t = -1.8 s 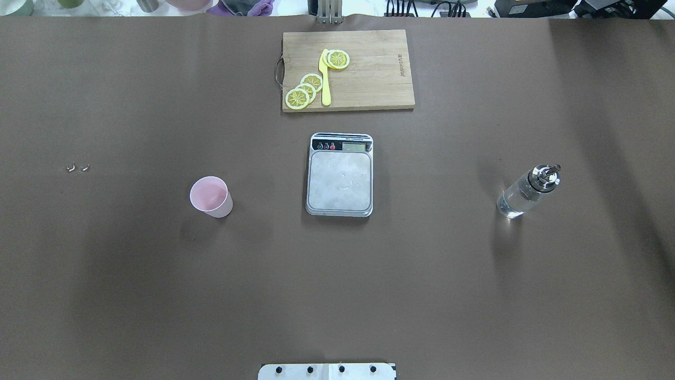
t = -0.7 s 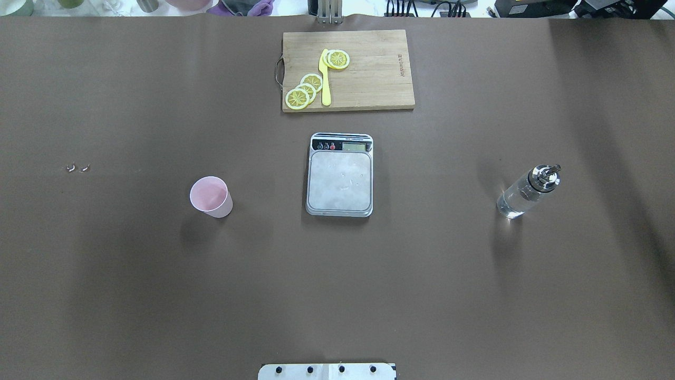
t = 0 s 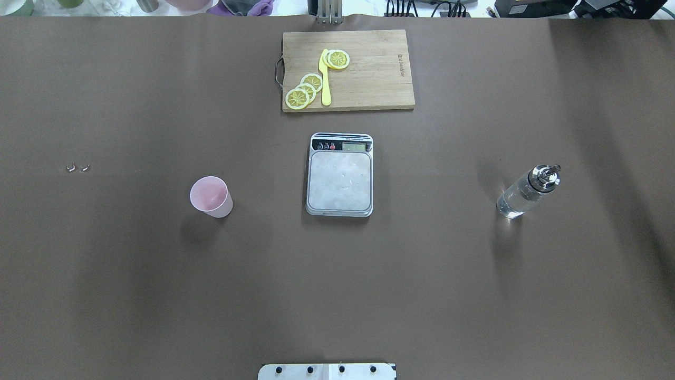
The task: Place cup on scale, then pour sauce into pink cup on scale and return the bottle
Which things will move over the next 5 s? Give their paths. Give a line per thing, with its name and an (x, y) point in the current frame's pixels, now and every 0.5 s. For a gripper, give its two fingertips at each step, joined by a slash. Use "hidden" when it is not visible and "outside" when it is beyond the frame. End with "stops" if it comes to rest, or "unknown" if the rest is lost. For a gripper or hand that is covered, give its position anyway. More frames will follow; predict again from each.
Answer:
robot's left gripper: outside (11, 115)/(60, 113) (65, 134)/(113, 129) (107, 160)/(154, 154) (145, 182)/(191, 174) (162, 190)/(202, 182) (169, 189)/(204, 183) (172, 188)/(205, 182) (174, 186)/(203, 181) (177, 186)/(203, 181) (180, 190)/(206, 185)
robot's right gripper: outside outside outside outside outside (650, 177)/(674, 159) (622, 195)/(641, 171) (593, 198)/(609, 172) (576, 208)/(587, 178) (570, 216)/(577, 184) (557, 211)/(562, 178)

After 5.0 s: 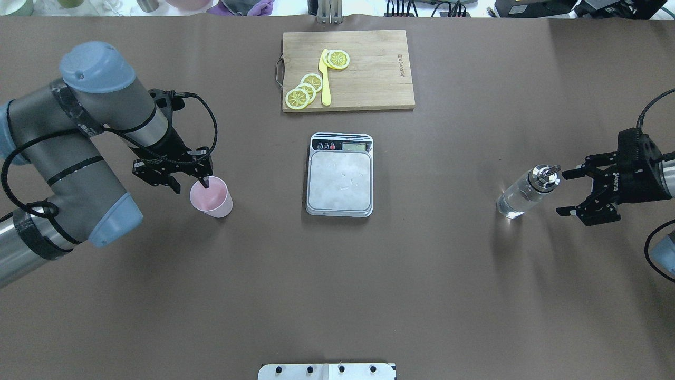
pink plastic cup: (211, 196) (211, 196) (214, 195) (217, 194) (220, 192) (240, 178) (268, 163) (298, 147) (326, 135) (340, 141) (341, 147)
glass sauce bottle with metal spout: (528, 191) (528, 191) (528, 192) (526, 193) (522, 194) (522, 194) (520, 197) (512, 191) (502, 182) (482, 156) (461, 149)
robot's left gripper: (180, 190)/(207, 185) (185, 195)/(210, 191) (191, 197)/(209, 194) (200, 196)/(201, 195) (203, 193)/(204, 193) (220, 181)/(221, 180) (250, 167)/(252, 166) (283, 150)/(285, 149) (309, 138)/(310, 138) (323, 147)/(324, 146) (328, 159)/(329, 158)
robot's right gripper: (557, 211)/(562, 177) (546, 216)/(550, 183) (534, 223)/(539, 190) (522, 227)/(526, 194) (516, 225)/(520, 191) (512, 220)/(517, 186) (509, 214)/(512, 189) (507, 212)/(510, 188) (490, 201)/(494, 177) (469, 173)/(475, 150) (453, 157)/(462, 135)

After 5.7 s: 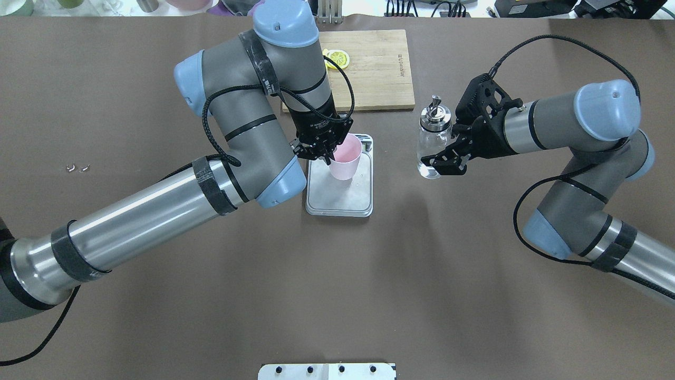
glass sauce bottle with metal spout: (433, 139) (428, 138) (417, 138) (409, 139) (408, 143) (407, 147) (407, 150) stops
robot's left gripper: (328, 162)/(330, 161) (315, 166)/(344, 149) (278, 161)/(318, 140) (242, 154)/(285, 136) (192, 150)/(237, 136) (133, 147)/(179, 137) (53, 148)/(101, 144) outside/(33, 142) outside outside outside
robot's right gripper: (424, 160)/(436, 138) (420, 161)/(432, 138) (410, 159)/(424, 137) (404, 161)/(418, 138) (402, 166)/(416, 141) (403, 171)/(417, 146) (405, 170)/(419, 146) (406, 171)/(421, 147) (405, 170)/(420, 145) (405, 168)/(420, 143) (407, 166)/(422, 140)

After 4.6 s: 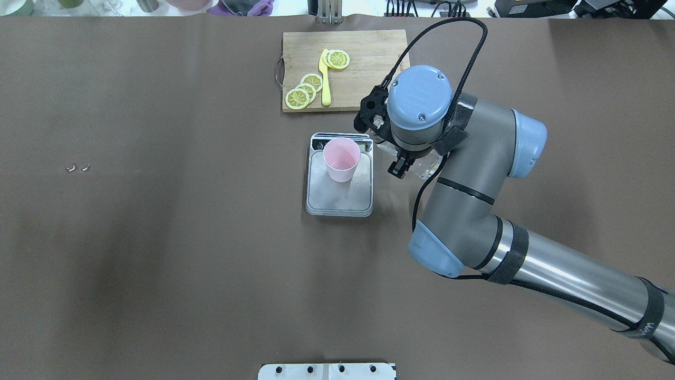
glass sauce bottle with metal spout: (404, 153) (403, 152) (404, 151) hidden hidden hidden hidden hidden (421, 157) stops
robot's right gripper: (405, 167)/(420, 143) (409, 165)/(424, 140) (408, 166)/(422, 140) (406, 169)/(420, 142) (413, 170)/(427, 143) (420, 171)/(433, 143) (423, 172)/(435, 143) (419, 172)/(430, 143) (423, 172)/(433, 143) (430, 171)/(440, 142) (434, 172)/(444, 142)

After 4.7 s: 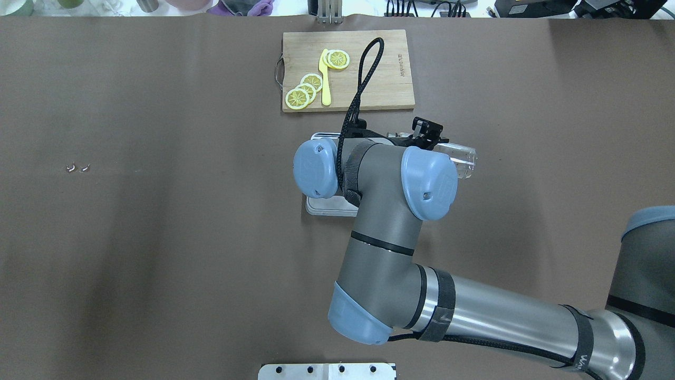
glass sauce bottle with metal spout: (426, 156) (426, 157) (426, 157) (425, 158) (425, 158) (425, 159) (427, 160) (432, 146) (458, 132) (496, 131) (536, 140)
robot's right gripper: (434, 172)/(444, 142) (434, 173)/(443, 143) (434, 174)/(442, 144) (434, 175)/(441, 145) (433, 174)/(441, 144) (432, 177)/(442, 147) (423, 179)/(436, 150) (432, 163)/(447, 135) (456, 150)/(470, 123) (491, 154)/(504, 128) (527, 160)/(538, 135)

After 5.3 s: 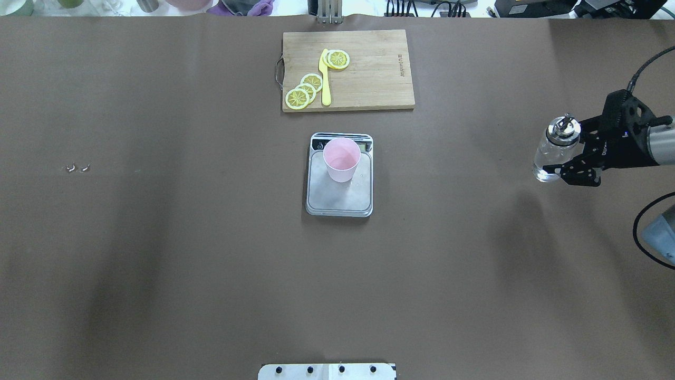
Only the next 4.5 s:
glass sauce bottle with metal spout: (557, 149) (570, 163) (581, 170) (586, 175) (589, 177) stops
robot's right gripper: (544, 168)/(552, 143) (557, 182)/(562, 157) (567, 189)/(571, 165) (573, 193)/(578, 170) (577, 195)/(582, 172) (575, 193)/(580, 170) (576, 193)/(581, 169) (578, 196)/(584, 169) (592, 207)/(599, 174) (628, 220)/(635, 188)

